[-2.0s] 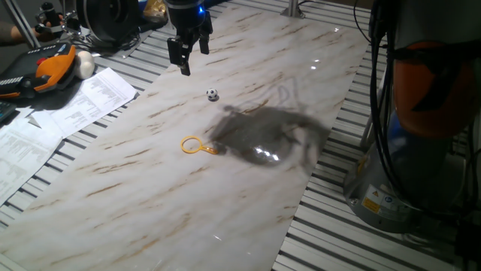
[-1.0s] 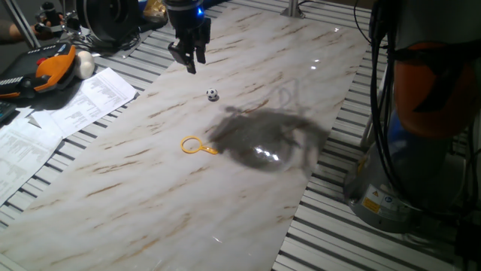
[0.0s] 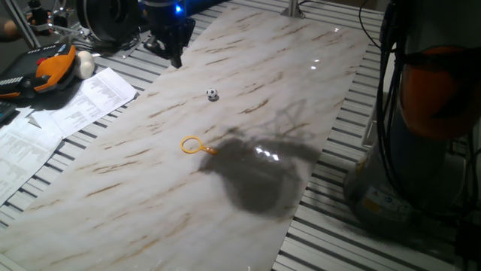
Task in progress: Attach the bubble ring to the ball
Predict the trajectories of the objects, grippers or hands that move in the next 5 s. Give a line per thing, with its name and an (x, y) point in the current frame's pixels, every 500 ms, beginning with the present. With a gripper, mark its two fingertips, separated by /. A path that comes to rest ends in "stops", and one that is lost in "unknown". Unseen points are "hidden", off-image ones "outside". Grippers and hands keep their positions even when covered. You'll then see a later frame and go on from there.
gripper: (179, 63)/(179, 63) (171, 63)/(171, 63) (173, 68)/(173, 68) (173, 68)/(173, 68) (171, 69)/(171, 69) (163, 84)/(163, 84) (160, 103)/(161, 102) (164, 119)/(165, 118) (165, 119)/(165, 119) (165, 119)/(165, 119) (169, 122)/(171, 119)

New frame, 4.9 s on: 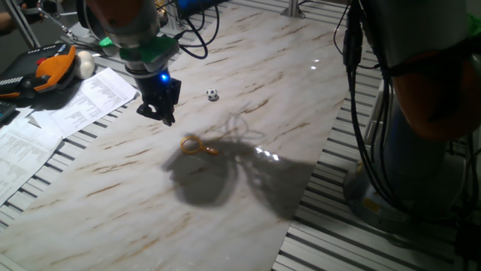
gripper: (167, 121)/(169, 119) (182, 125)/(184, 122) (190, 127)/(192, 125) (191, 127)/(193, 125) (191, 128)/(193, 125) (194, 133)/(196, 131) (197, 141)/(202, 133) (200, 147)/(205, 140) (203, 149)/(207, 142) (204, 151)/(208, 144) (205, 150)/(207, 146)

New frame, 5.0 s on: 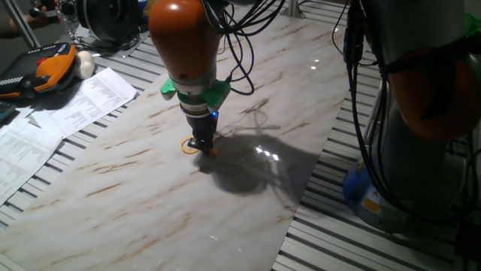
orange bubble ring: (198, 147) (195, 132) (200, 119) (204, 106) (208, 95) (210, 94) (211, 93) (212, 86) (212, 86) (212, 89) (213, 93)
gripper: (205, 150)/(207, 146) (204, 140)/(207, 136) (203, 125)/(206, 121) (208, 109)/(211, 105) (214, 98)/(218, 96) (216, 98)/(219, 95) (216, 98)/(220, 95) (216, 93)/(220, 90) (216, 90)/(220, 87) (215, 94)/(218, 91) (216, 96)/(219, 93)

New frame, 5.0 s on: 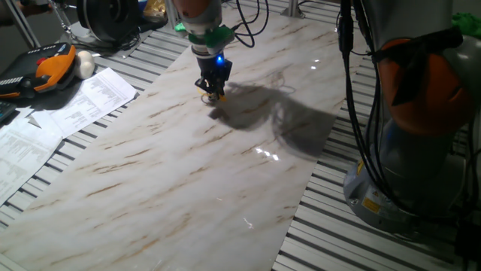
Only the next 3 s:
gripper: (216, 96)/(219, 93) (215, 98)/(221, 93) (214, 96)/(220, 91) (209, 92)/(215, 86) (206, 92)/(212, 86) (206, 92)/(211, 86) (201, 92)/(207, 86)

